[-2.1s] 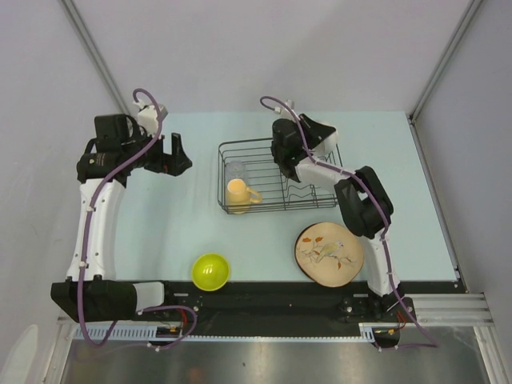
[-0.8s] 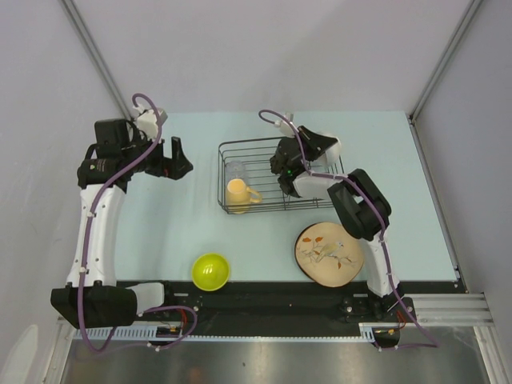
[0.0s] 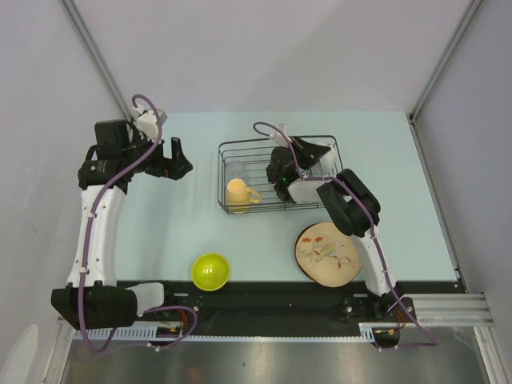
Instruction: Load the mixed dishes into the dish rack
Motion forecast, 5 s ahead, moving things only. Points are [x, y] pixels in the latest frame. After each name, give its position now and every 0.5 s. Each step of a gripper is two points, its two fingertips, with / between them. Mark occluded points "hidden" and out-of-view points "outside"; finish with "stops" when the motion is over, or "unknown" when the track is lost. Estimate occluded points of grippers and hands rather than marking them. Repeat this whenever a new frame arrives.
robot's left gripper: [166, 159]/[191, 166] [165, 159]/[190, 165] [164, 159]/[190, 165] [165, 164]/[190, 170] [170, 180]/[192, 192] [179, 245]/[191, 267] [187, 239]/[199, 261] [195, 241]/[204, 265] [213, 213]/[220, 242] [211, 258]/[211, 286] [214, 260]/[216, 289]
robot's right gripper: [329, 148]/[329, 147] [325, 155]/[330, 144] [319, 152]/[327, 138] [263, 119]/[293, 112] [383, 57]/[429, 74] [336, 100]/[373, 108] [298, 141]/[329, 149] [314, 143]/[344, 152] [315, 148]/[345, 156] [323, 149]/[353, 158] [326, 149]/[357, 158]

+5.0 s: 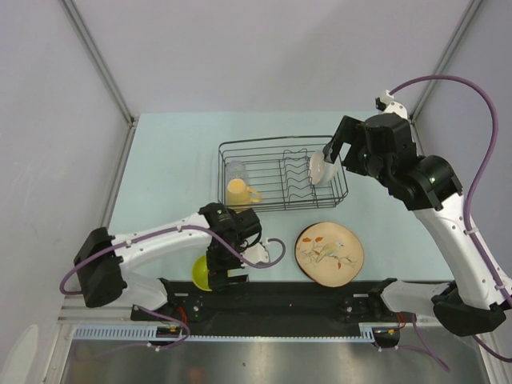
lime green bowl: [210, 272] [210, 272] [210, 272] [210, 272] [210, 272] [210, 272] [210, 272] [210, 272] [211, 272] [218, 263] [238, 230]
robot's left gripper: [214, 261]/[216, 290] [226, 243]/[232, 271] [248, 210]/[264, 236] [210, 243]/[231, 262] [207, 243]/[229, 255] [211, 255]/[234, 267] [208, 278]/[231, 285] [211, 275]/[235, 282] [221, 275]/[238, 280] [229, 277]/[234, 279] [250, 227]/[250, 227]
robot's right gripper: [326, 149]/[356, 158] [333, 147]/[363, 156] [336, 152]/[367, 161] [337, 153]/[367, 161] [330, 153]/[361, 160] [331, 153]/[362, 161] [333, 153]/[364, 161] [333, 153]/[365, 160] [343, 150]/[375, 158] [344, 148]/[376, 157] [341, 150]/[372, 158]

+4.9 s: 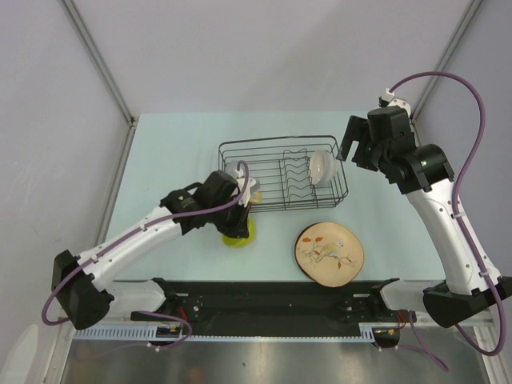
white bowl: [323, 167] [323, 167] [323, 167] [323, 167] [323, 167] [323, 167] [323, 167] [323, 167] [322, 156] stops
lime green bowl: [238, 230] [239, 230] [287, 192] [329, 173] [339, 167] [324, 171] [338, 180] [338, 176] [332, 177] [326, 182] [326, 183]
robot's left gripper: [247, 236]/[247, 236] [247, 236]/[247, 236] [289, 197]/[289, 197] [332, 170]/[332, 170] [339, 161]/[339, 161] [332, 168]/[332, 168] [343, 174]/[343, 174] [340, 169]/[340, 169] [334, 169]/[334, 169] [326, 179]/[326, 179] [318, 184]/[331, 177]
robot's right gripper: [342, 151]/[373, 159] [336, 151]/[368, 158] [345, 148]/[377, 157] [375, 151]/[407, 166] [380, 154]/[411, 170] [374, 154]/[405, 170] stops

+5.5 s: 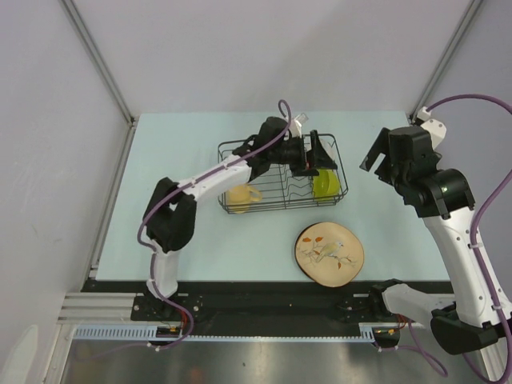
beige plate with bird pattern: [330, 254] [330, 254] [330, 254] [330, 254] [325, 252] [315, 251] [303, 249] [292, 248] stops
red-rimmed plate: [326, 253] [326, 253] [326, 253] [326, 253] [324, 252] [315, 251] [303, 249] [294, 247] stops
robot's left gripper: [319, 173]/[337, 167] [266, 192]/[279, 214] [260, 226]/[264, 253] [257, 222]/[261, 250] [254, 219]/[260, 246] [253, 216]/[259, 243] [241, 220]/[248, 246] [244, 213]/[251, 239] [247, 214]/[254, 240] [250, 214]/[255, 240] [250, 221]/[255, 248]
robot's right gripper: [370, 159]/[401, 174] [350, 223]/[378, 236] [350, 248]/[375, 264] [347, 244]/[370, 261] [339, 243]/[361, 259] [314, 240]/[334, 254] [307, 240]/[327, 254] [308, 240]/[328, 254] [304, 238]/[323, 251] [303, 243]/[321, 254] [303, 245]/[320, 255]

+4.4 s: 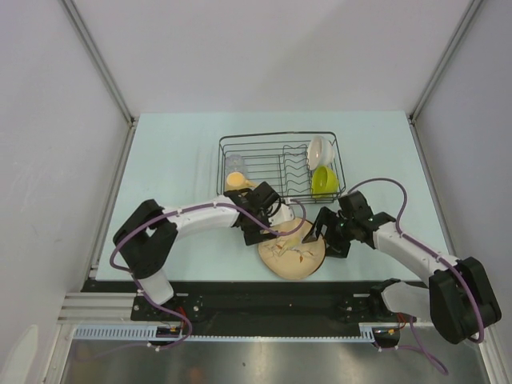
beige plate with bird pattern: [291, 248] [292, 249] [290, 243] [288, 239] [287, 236] [281, 237] [285, 235] [278, 186] [275, 141] [284, 133] [289, 143]
robot's left gripper: [249, 214]/[255, 239] [250, 220]/[255, 247] [248, 226]/[252, 252] [252, 234]/[254, 260] [255, 230]/[259, 256] [271, 200]/[279, 228] [261, 196]/[271, 223] [230, 166]/[246, 193] [199, 170]/[219, 189] [205, 177]/[224, 192] [206, 176]/[226, 190]
robot's right gripper: [303, 242]/[321, 254] [303, 245]/[320, 255] [300, 238]/[314, 247] [292, 242]/[302, 249] [291, 244]/[298, 249] [292, 250]/[293, 250] [299, 252]/[300, 252] [310, 237]/[312, 237] [299, 132]/[301, 131] [317, 138]/[318, 136] [316, 141]/[317, 140]

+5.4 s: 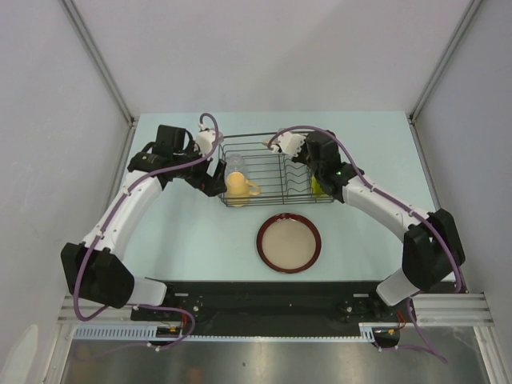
lime green bowl: [322, 182] [322, 181] [323, 179] [324, 178] [324, 178] [325, 178] [319, 181] [312, 184] [310, 184] [312, 182] [314, 180]
clear glass: [235, 165] [236, 164] [237, 163] [238, 162] [238, 162] hidden [229, 159] stops
robot's left gripper: [206, 175]/[226, 189] [207, 175]/[227, 189] [209, 176]/[229, 189] [226, 202]/[242, 217] [232, 186]/[250, 199] [233, 185]/[252, 196] [221, 182]/[239, 196] [211, 183]/[229, 198] [202, 175]/[223, 189] [202, 177]/[222, 191] [202, 180]/[222, 193]
robot's right gripper: [315, 142]/[316, 140] [312, 144]/[313, 142] [310, 143]/[311, 141] [313, 137]/[314, 135] [311, 131]/[312, 130] [311, 132]/[312, 130] [317, 135]/[318, 134] [308, 139]/[309, 137] [302, 147]/[303, 145] [298, 143]/[299, 141] [300, 138]/[300, 137]

